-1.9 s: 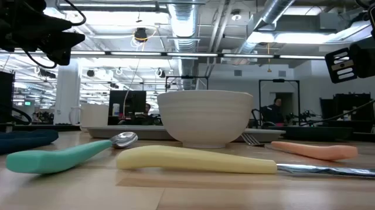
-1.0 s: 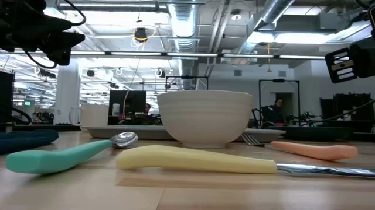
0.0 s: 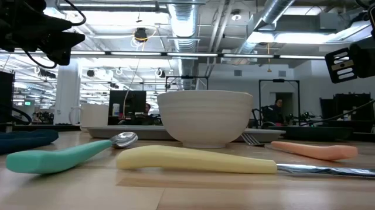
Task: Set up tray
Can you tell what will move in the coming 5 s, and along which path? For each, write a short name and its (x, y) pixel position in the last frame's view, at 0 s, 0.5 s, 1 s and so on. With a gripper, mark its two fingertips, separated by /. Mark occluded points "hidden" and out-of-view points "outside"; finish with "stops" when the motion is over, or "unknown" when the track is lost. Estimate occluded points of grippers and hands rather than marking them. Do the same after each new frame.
robot's left gripper: (83, 37)/(71, 27) (83, 37)/(71, 27) (83, 37)/(71, 27) (83, 37)/(71, 27) (83, 37)/(71, 27) (83, 37)/(71, 27) (86, 18)/(77, 3) (80, 4)/outside (83, 24)/(85, 13) (88, 28)/(90, 19) (92, 19)/(90, 9)
robot's right gripper: outside outside outside outside outside outside outside outside outside outside (293, 35)/(285, 47)

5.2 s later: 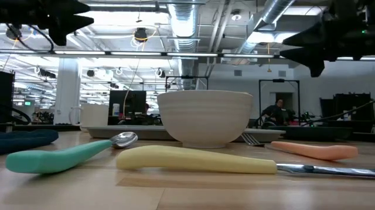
robot's left gripper: (94, 20)/(91, 10) (99, 19)/(96, 10) (88, 43)/(95, 40) (82, 75)/(89, 76) (86, 89)/(93, 89) (99, 95)/(106, 95) (109, 93)/(116, 92) (97, 95)/(103, 96) (98, 98)/(104, 101) (96, 103)/(103, 105) (95, 106)/(101, 109)
robot's right gripper: (281, 43)/(279, 53) (282, 37)/(279, 49) (283, 50)/(280, 60) (283, 50)/(280, 61) (283, 53)/(280, 63) (283, 54)/(280, 64) (284, 56)/(281, 66) (285, 62)/(282, 71) stops

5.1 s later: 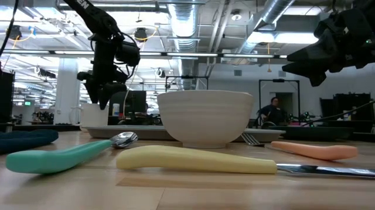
white mug: (93, 117) (93, 117) (93, 117) (93, 114) (93, 111) (113, 103) (131, 100) (139, 103) (139, 113) (140, 114) (139, 116)
robot's left gripper: (95, 106)/(101, 109) (96, 107)/(102, 109) (95, 113)/(102, 116) (95, 111)/(98, 114) (97, 112)/(97, 113) (114, 99)/(114, 99) (133, 94)/(133, 94) (132, 99)/(132, 99) (133, 111)/(133, 111) stops

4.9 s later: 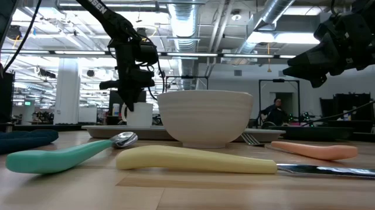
robot's left gripper: (133, 111)/(132, 111) (136, 110)/(135, 110) (134, 110)/(133, 110) (135, 109)/(133, 110) (136, 109)/(131, 110) (132, 108)/(126, 110) (137, 95)/(131, 97) (141, 84)/(135, 85) (139, 72)/(135, 68) (145, 67)/(141, 62) (163, 34)/(163, 31)
robot's right gripper: (287, 65)/(283, 73) (287, 65)/(283, 73) (287, 65)/(283, 73) (287, 65)/(283, 73) (287, 65)/(283, 73) (287, 65)/(283, 73) (287, 65)/(283, 73) (287, 65)/(283, 73) (287, 56)/(283, 63) (295, 73)/(293, 78) (297, 89)/(296, 90)

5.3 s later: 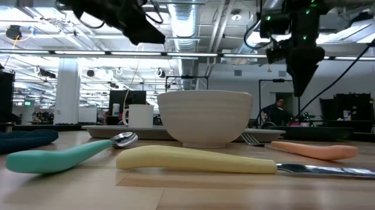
dark green plate: (311, 134) (311, 134) (311, 134) (311, 134) (313, 134) (317, 123) (294, 99) (264, 73) (244, 54) (249, 56) (243, 68)
robot's left gripper: (164, 41)/(164, 39) (137, 45)/(136, 42) (120, 38)/(117, 34) (120, 39)/(117, 36) (120, 39)/(117, 36) (120, 39)/(117, 36) (124, 34)/(121, 30) (143, 31)/(142, 26) (168, 38)/(167, 34) (188, 25)/(189, 18) (194, 30)/(197, 23)
robot's right gripper: (300, 97)/(298, 97) (305, 107)/(303, 107) (307, 120)/(307, 120) (313, 134)/(313, 133) (317, 133)/(317, 133) (328, 119)/(328, 118) (324, 96)/(324, 96) (269, 65)/(269, 65) (269, 43)/(269, 43) (280, 51)/(280, 51) (271, 76)/(270, 76)

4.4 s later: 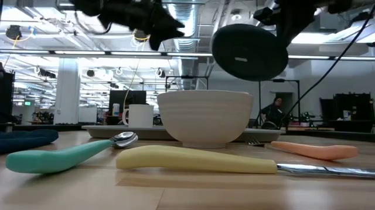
dark green plate: (250, 52) (246, 69) (233, 66) (225, 64) (222, 63) (219, 58) (217, 57) (210, 68) (187, 83) (175, 90) (167, 96)
robot's left gripper: (184, 32)/(184, 26) (195, 23)/(197, 15) (193, 52)/(197, 47) (192, 61)/(197, 56) (193, 61)/(194, 60) (193, 61)/(193, 61) (191, 64)/(191, 64) (182, 72)/(182, 72) (161, 85)/(161, 85) (155, 79)/(155, 79) (146, 88)/(146, 88)
robot's right gripper: (281, 50)/(281, 50) (273, 71)/(273, 71) (258, 75)/(258, 75) (251, 66)/(250, 66) (247, 66)/(247, 66) (248, 66)/(246, 65) (247, 65)/(242, 61) (254, 68)/(242, 60) (271, 70)/(259, 63) (279, 75)/(268, 71) (281, 77)/(271, 74)

